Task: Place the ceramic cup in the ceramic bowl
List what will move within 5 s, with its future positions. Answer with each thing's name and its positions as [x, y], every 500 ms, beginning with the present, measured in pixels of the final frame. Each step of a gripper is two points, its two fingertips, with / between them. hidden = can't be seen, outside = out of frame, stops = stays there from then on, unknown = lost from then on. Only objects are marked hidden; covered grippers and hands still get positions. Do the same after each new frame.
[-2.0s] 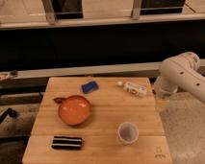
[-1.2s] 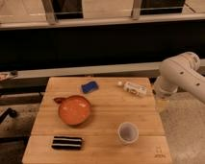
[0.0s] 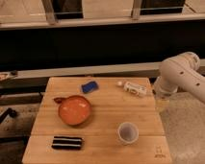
white ceramic cup: [128, 133] [128, 133] [128, 133] [128, 133] [128, 133] [128, 133] [129, 133] [132, 133] [133, 134] [134, 135] [135, 136]
robot's right gripper: [159, 118]/[152, 95] [158, 119]/[152, 96] [152, 124]/[144, 101] [146, 129]/[137, 104] [143, 134]/[134, 110] [141, 138]/[131, 113] [137, 143]/[126, 118] [135, 148]/[124, 124] [135, 149]/[124, 125] [135, 150]/[125, 126] [135, 147]/[127, 130]

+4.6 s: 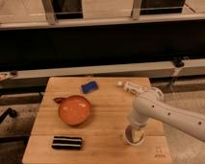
white ceramic cup: [134, 135] [136, 137] [138, 136] [138, 127] [133, 119] [124, 113] [115, 107] [103, 105] [95, 104] [88, 104] [84, 103]
robot's right gripper: [135, 150]/[125, 126] [134, 147]/[128, 131] [134, 140]/[132, 137] [132, 130]/[132, 128] [127, 121]/[126, 119] [119, 115]/[119, 113] [111, 111]/[110, 109] [99, 110]/[98, 108] [91, 109]/[90, 107] [85, 108]/[84, 107] [80, 108]/[79, 106]

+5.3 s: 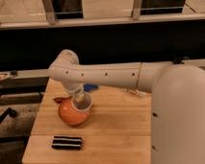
white ceramic cup: [82, 103] [81, 103] [80, 103] [79, 104] [79, 104] [79, 104] [78, 105] stops
robot's right gripper: [78, 108]/[77, 106] [77, 108]/[75, 107] [76, 108]/[75, 107] [75, 108]/[74, 107] [75, 108]/[74, 107] [75, 109]/[74, 107] [75, 109]/[74, 107] stops

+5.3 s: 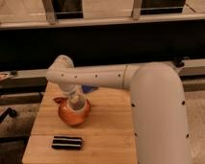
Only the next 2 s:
robot's right gripper: [76, 112]/[71, 105] [79, 116]/[68, 100] stops

